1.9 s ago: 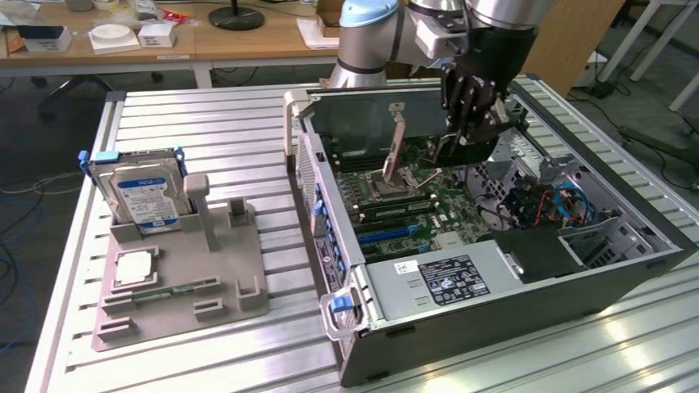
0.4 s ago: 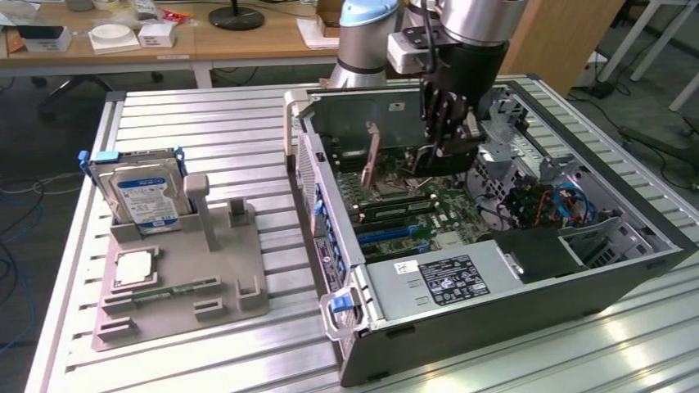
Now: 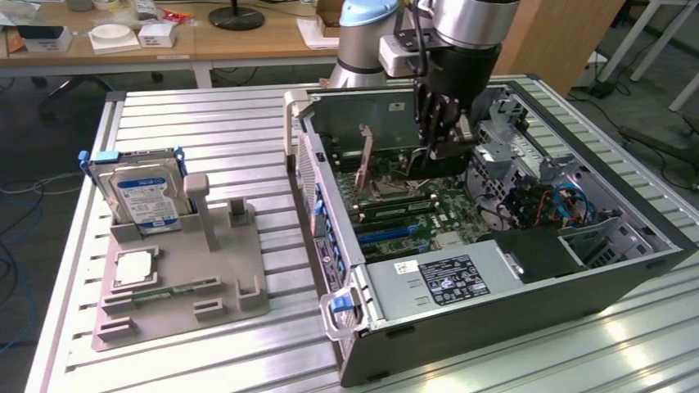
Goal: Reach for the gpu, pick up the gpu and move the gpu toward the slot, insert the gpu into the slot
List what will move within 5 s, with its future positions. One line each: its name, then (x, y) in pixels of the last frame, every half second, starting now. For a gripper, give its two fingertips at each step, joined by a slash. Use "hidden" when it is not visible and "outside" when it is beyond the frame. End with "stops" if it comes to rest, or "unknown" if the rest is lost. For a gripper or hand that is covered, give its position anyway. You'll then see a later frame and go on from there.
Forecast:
black graphics card: (416, 163) (416, 167) (414, 170) (410, 174) (408, 178) (405, 182) (403, 186) (402, 189) (400, 191) (399, 194) (398, 197)
gripper: (424, 161)/(428, 169) (423, 165)/(427, 174) (421, 170)/(426, 178) (416, 173)/(420, 181) (413, 176)/(417, 185) (410, 181)/(414, 189) (409, 185)/(413, 193) (407, 188)/(411, 196) (406, 190)/(410, 199) (405, 193)/(409, 201) (404, 196)/(408, 205)

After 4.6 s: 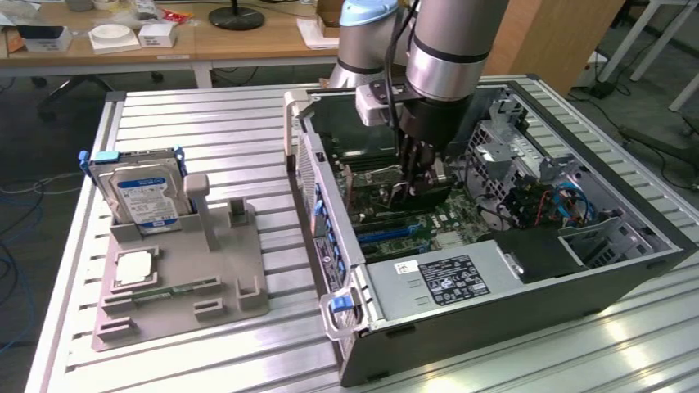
black graphics card: (399, 194) (397, 197) (396, 201) (395, 204) (393, 207) (393, 208) (393, 209) (393, 210) (393, 212) stops
gripper: (405, 193)/(408, 202) (404, 196)/(408, 205) (401, 199)/(405, 207) (400, 202)/(404, 210) (399, 205)/(402, 214) (398, 207)/(402, 215) (398, 207)/(402, 216) (399, 209)/(402, 217) stops

